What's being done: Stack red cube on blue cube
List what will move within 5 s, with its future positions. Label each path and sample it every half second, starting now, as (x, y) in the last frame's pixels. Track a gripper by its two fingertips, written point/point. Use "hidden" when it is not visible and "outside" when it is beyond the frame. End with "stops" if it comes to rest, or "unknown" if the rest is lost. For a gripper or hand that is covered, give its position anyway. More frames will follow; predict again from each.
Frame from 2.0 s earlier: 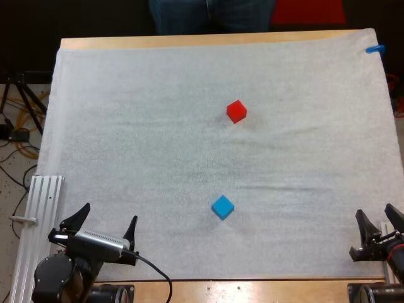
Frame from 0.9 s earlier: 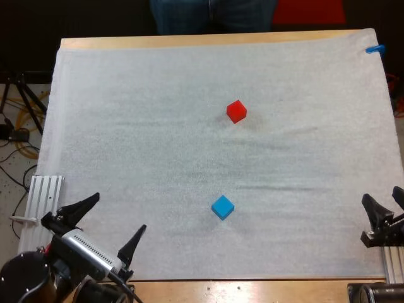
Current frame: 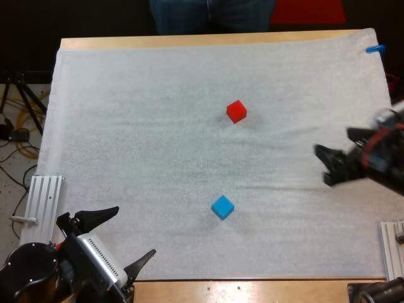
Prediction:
red cube: (237, 112) (237, 112) (237, 112) (237, 112) (237, 112) (237, 112) (236, 96) (247, 74) (247, 124) (223, 190) (225, 197)
robot's left gripper: (129, 248)/(134, 216) (129, 248)/(134, 216) (124, 243)/(129, 211) (124, 242)/(128, 210) (127, 239)/(133, 206) stops
robot's right gripper: (343, 153)/(332, 127) (299, 112)/(282, 87) (272, 96)/(254, 73) (254, 106)/(235, 86) (249, 113)/(231, 94) (246, 116)/(234, 103) (244, 106)/(234, 94) (259, 84)/(248, 69) (261, 130)/(247, 118) (237, 192)/(222, 183) (237, 205)/(224, 195)

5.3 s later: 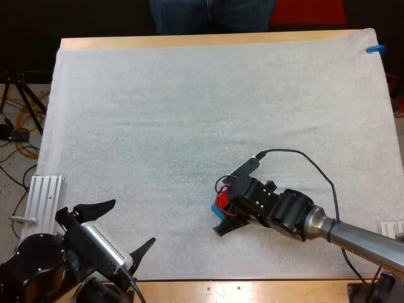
robot's left gripper: (128, 239)/(132, 205) (128, 240)/(132, 205) (128, 240)/(132, 205) (128, 240)/(132, 205) (128, 240)/(132, 205) (132, 241)/(136, 206) (149, 180)/(146, 144) (100, 154)/(81, 116) (95, 185)/(77, 152) (100, 236)/(84, 217) (112, 245)/(100, 219)
robot's right gripper: (237, 207)/(224, 197) (236, 208)/(223, 198) (235, 210)/(222, 200) (233, 209)/(216, 197) (232, 203)/(214, 188) (253, 201)/(233, 186) (301, 153)/(291, 130) (368, 146)/(366, 119) (398, 173)/(395, 148) (391, 215)/(392, 197) (380, 223)/(381, 206)

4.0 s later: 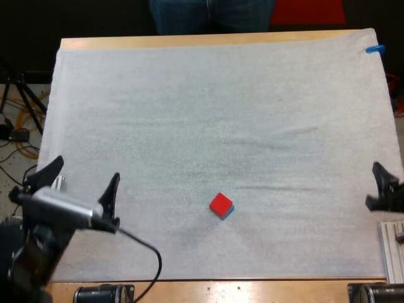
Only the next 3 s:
robot's left gripper: (95, 185)/(77, 152) (100, 236)/(84, 217) (112, 245)/(100, 219) (107, 229)/(89, 203) (112, 227)/(95, 200) stops
robot's right gripper: (398, 173)/(395, 148) (391, 215)/(392, 197) (380, 223)/(381, 206) (377, 216)/(377, 200) (373, 216)/(374, 199) (373, 220)/(375, 202) (373, 220)/(375, 202)

